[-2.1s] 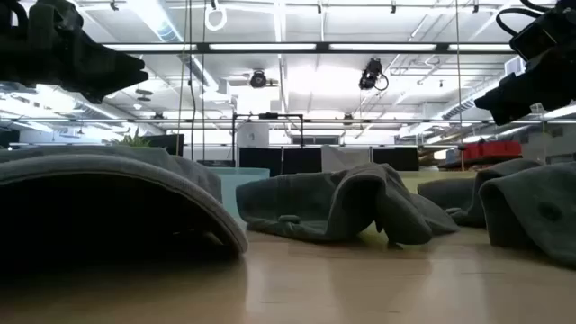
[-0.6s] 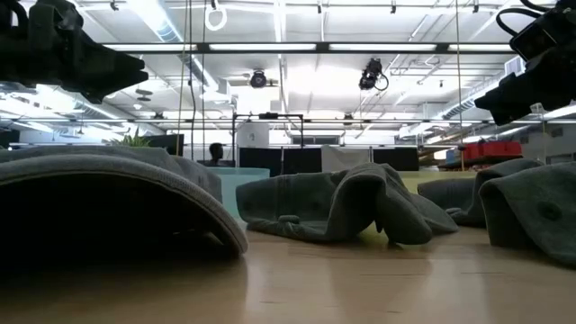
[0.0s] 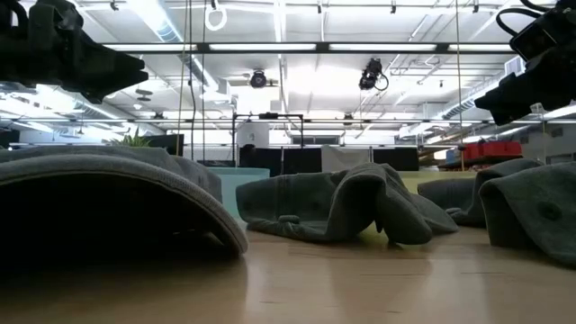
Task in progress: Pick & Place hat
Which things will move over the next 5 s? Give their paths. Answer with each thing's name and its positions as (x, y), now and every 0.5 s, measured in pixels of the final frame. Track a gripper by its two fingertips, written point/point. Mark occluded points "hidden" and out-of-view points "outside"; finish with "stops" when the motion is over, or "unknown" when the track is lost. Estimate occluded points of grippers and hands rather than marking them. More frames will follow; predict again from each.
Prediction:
gray baseball cap: (486, 194) (486, 194) (486, 194) (486, 194) (486, 194) (486, 194) (486, 194) (486, 195) (486, 195) (485, 182) (445, 115)
robot's left gripper: (148, 76)/(144, 66) (148, 76)/(144, 66) (148, 76)/(144, 66) (148, 74)/(145, 55) (148, 73)/(146, 59) (149, 12)/outside (166, 39)/(163, 29) (173, 19)/(172, 6) (177, 39)/(179, 31) (175, 48)/(177, 41) (175, 49)/(177, 41)
robot's right gripper: (487, 98)/(477, 104) (487, 98)/(477, 104) (487, 98)/(477, 104) (487, 98)/(477, 104) (487, 96)/(477, 103) (464, 82)/(458, 89) (450, 59)/(445, 76) (465, 82)/(469, 99) (504, 176)/(523, 178) (527, 184)/(528, 184) (418, 72)/(419, 72)

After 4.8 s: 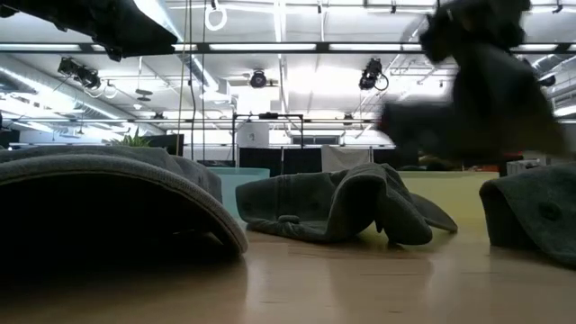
gray baseball cap: (473, 115) (401, 114) (410, 176) (414, 191) stops
gray baseball cap: (104, 207) (104, 207) (104, 207) (104, 207) (104, 207) (102, 206) (101, 204) (113, 190) (169, 125) (151, 171) (212, 116)
dark green baseball cap: hidden hidden hidden hidden hidden hidden hidden hidden (49, 126) (27, 205) (27, 205)
robot's left gripper: (175, 49)/(177, 41) (175, 50)/(177, 40) (175, 50)/(177, 40) (175, 50)/(177, 40) (186, 29)/(176, 12) (117, 109)/(88, 85) (41, 180)/outside (28, 215)/(21, 215) (157, 52)/(155, 50) (117, 139)/(115, 136) (187, 46)/(187, 45)
robot's right gripper: (465, 107)/(466, 107) (413, 99)/(413, 99) (426, 167)/(427, 167) (420, 165)/(429, 163) (362, 114)/(370, 116) (356, 110)/(363, 113) (356, 110)/(363, 112) (355, 110)/(363, 112) (327, 71)/(330, 75) (327, 62)/(329, 66) (316, 10)/(314, 17)

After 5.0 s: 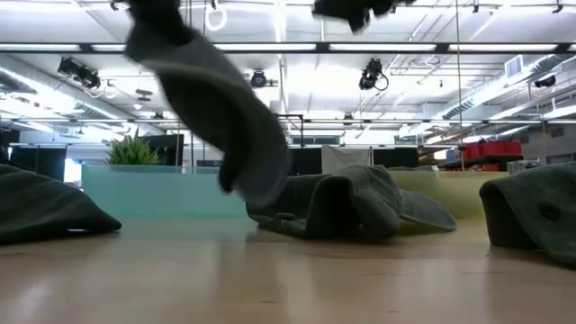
gray baseball cap: (216, 112) (277, 82) (271, 92) (276, 98) (322, 109) (414, 138) (417, 159) (413, 169) stops
robot's left gripper: (192, 42)/(192, 41) (246, 25)/(246, 25) (252, 43)/(252, 42) (243, 64)/(242, 61) (231, 60)/(232, 56) (210, 34)/(212, 28) (211, 33)/(215, 28) (211, 34)/(214, 29) (207, 37)/(210, 33) (119, 64)/(109, 51) (48, 151)/(36, 139)
robot's right gripper: outside/(312, 7) (292, 17)/(285, 26) (291, 81)/(282, 81) (290, 95)/(290, 95) (348, 89)/(348, 89) (435, 111)/(435, 111) (431, 144)/(430, 144) (429, 165)/(420, 162) (414, 130)/(405, 125) (358, 65)/(354, 66) (345, 45)/(342, 48)

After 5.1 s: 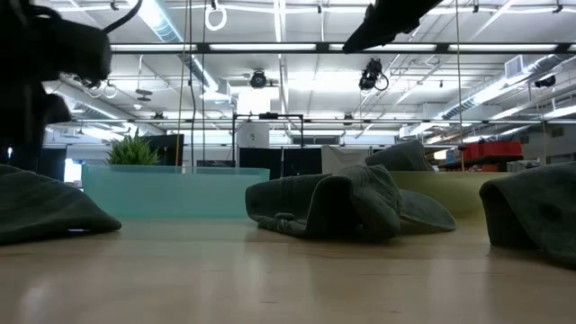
dark green baseball cap: (27, 205) (25, 212) (9, 148) (84, 145) (159, 142) (193, 152) (181, 172) (178, 178) (173, 190) stops
robot's left gripper: (33, 158)/(19, 147) outside outside (120, 32)/(119, 33) (210, 81)/(210, 81) (202, 140)/(202, 140) (191, 150)/(190, 150) (196, 155)/(195, 155) (203, 176)/(197, 178) (238, 138)/(224, 143) (226, 120)/(216, 120)
robot's right gripper: (347, 47)/(344, 50) (348, 48)/(345, 52) (347, 48)/(345, 52) (347, 48)/(344, 51) (348, 48)/(344, 51) (348, 49)/(344, 51) (348, 48)/(344, 51) (348, 48)/(345, 51) (348, 48)/(345, 51) (347, 76)/(344, 86) (358, 182)/(358, 186)

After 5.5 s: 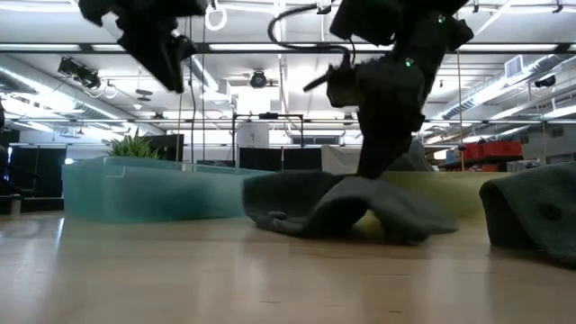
dark green baseball cap: (176, 192) (176, 192) (176, 192) (176, 192) (176, 192) (176, 192) (198, 193) (204, 194) (210, 194) stops
dark green baseball cap: (347, 207) (261, 95) (254, 113) (251, 112) (230, 114) (181, 123) (187, 144) (194, 149) (204, 151) (207, 150) (211, 154)
teal plastic bin: (168, 190) (168, 190) (168, 190) (168, 190) (168, 190) (168, 190) (193, 190) (198, 190) (204, 190) stops
robot's left gripper: (180, 92)/(174, 90) (241, 51)/(237, 49) (260, 57)/(252, 54) (272, 103)/(268, 102) (258, 112)/(257, 112) (196, 94)/(196, 94) (208, 123)/(207, 124) (220, 112)/(219, 112) (230, 146)/(230, 147) (236, 119)/(235, 119) (239, 153)/(238, 153)
robot's right gripper: (358, 186)/(359, 187) (288, 90)/(288, 90) (282, 102)/(282, 102) (274, 93)/(274, 93) (283, 103)/(284, 102) (299, 117)/(301, 112) (299, 117)/(300, 112) (298, 116)/(299, 112) (296, 115)/(299, 111) (291, 119)/(289, 120) (291, 168)/(291, 168)

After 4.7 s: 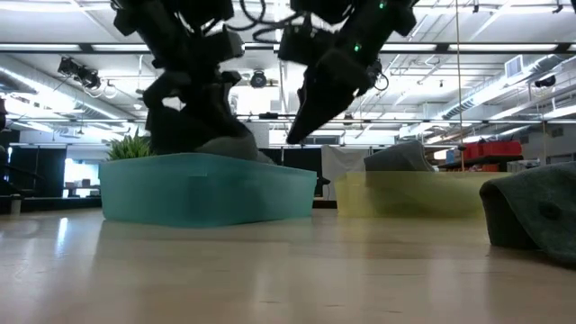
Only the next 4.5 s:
dark green baseball cap: (205, 150) (214, 156) (209, 159) (203, 163) stops
dark green baseball cap: (549, 212) (549, 212) (549, 212) (549, 212) (549, 212) (551, 213) (558, 215) (536, 216) (528, 215) (522, 220)
robot's left gripper: (235, 134)/(234, 135) (252, 143)/(252, 144) (246, 171)/(244, 173) (236, 139)/(233, 141) (236, 101)/(234, 100) (240, 97)/(240, 96) (238, 95)/(240, 97) (245, 88)/(246, 90) (245, 89)/(246, 91) (242, 92)/(243, 94)
robot's right gripper: (291, 142)/(289, 142) (284, 183)/(284, 183) (280, 188)/(280, 188) (305, 142)/(305, 142) (427, 122)/(427, 128) (562, 102)/(570, 116) outside outside outside outside

